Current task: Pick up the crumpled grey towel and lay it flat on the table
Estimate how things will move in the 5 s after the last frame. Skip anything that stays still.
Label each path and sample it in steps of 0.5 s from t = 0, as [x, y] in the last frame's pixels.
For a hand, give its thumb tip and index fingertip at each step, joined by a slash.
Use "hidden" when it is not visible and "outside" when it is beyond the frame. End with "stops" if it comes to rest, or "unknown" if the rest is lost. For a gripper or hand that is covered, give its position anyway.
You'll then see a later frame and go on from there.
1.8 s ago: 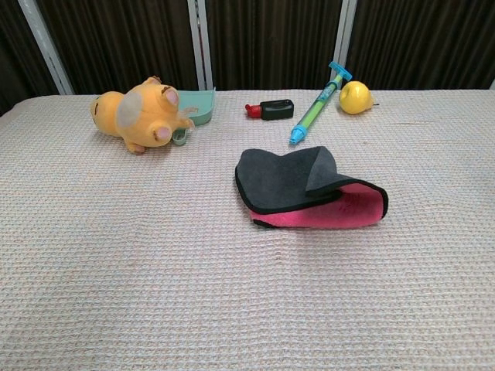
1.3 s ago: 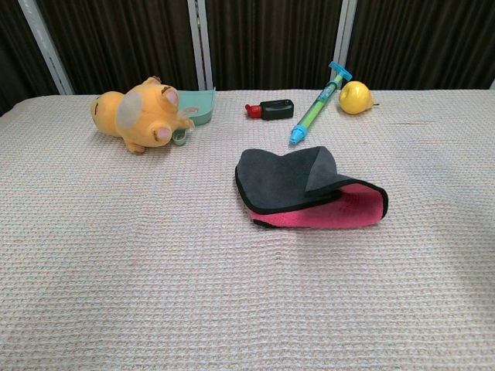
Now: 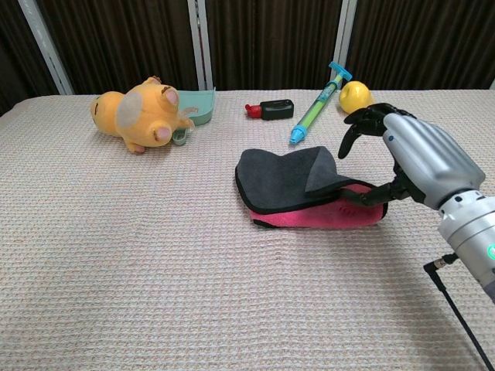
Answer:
grey and pink towel: [307, 190] [306, 190] [305, 190] [305, 190] [305, 189] [294, 150] [268, 107] [257, 78] [245, 67] [241, 63] [244, 62]
left robot hand: outside outside outside outside outside outside outside outside [29, 166]/[23, 87] [99, 114]/[92, 43] [151, 106]/[146, 48]
right robot hand: [340, 192]/[340, 158] [329, 193]/[328, 162] [320, 199]/[320, 174] [323, 190]/[316, 175] [315, 165]/[310, 151] [284, 62]/[283, 52] outside outside outside outside outside

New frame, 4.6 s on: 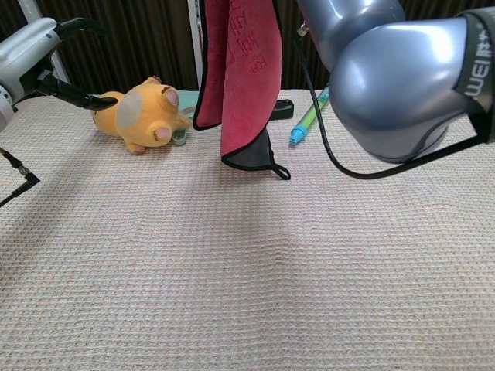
grey and pink towel: [241, 62] [244, 63] [244, 65] [243, 67] [245, 68] [248, 68] [250, 70] [257, 79] [266, 96] [274, 92] [284, 92]
left robot hand: [117, 100]/[109, 32] [160, 107]/[155, 53] [180, 125]/[177, 74] [200, 139]/[198, 92] [213, 132]/[210, 96] [203, 119]/[201, 101] [194, 113]/[191, 100] [192, 93]/[191, 82] [191, 54]/[194, 44] [205, 28]/[205, 19] [220, 21]/[219, 12]

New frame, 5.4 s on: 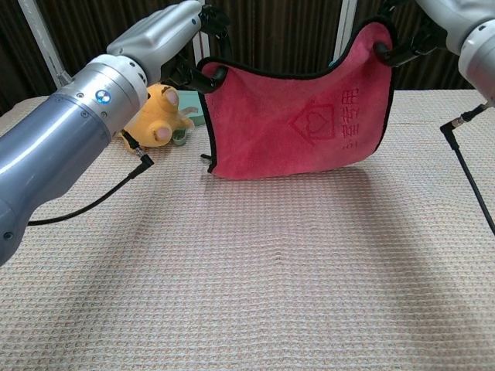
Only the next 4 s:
grey and pink towel: [298, 115] [295, 146] [299, 158] [297, 173] [293, 189] [279, 214] [283, 224] [290, 242] [290, 243]
left robot hand: [224, 69]/[227, 60] [210, 103]/[215, 94] [207, 132]/[212, 124] [201, 156]/[207, 147] [194, 178]/[202, 168] [196, 202]/[212, 170] [177, 224]/[209, 148] [140, 224]/[173, 135] [56, 220]/[89, 115]
right robot hand: [377, 46]/[378, 25] [377, 96]/[374, 73] [399, 129]/[395, 106] [400, 157]/[395, 136] [395, 185]/[390, 167] [394, 208]/[368, 171] [398, 228]/[363, 148] [419, 272]/[377, 173] [470, 275]/[422, 166]

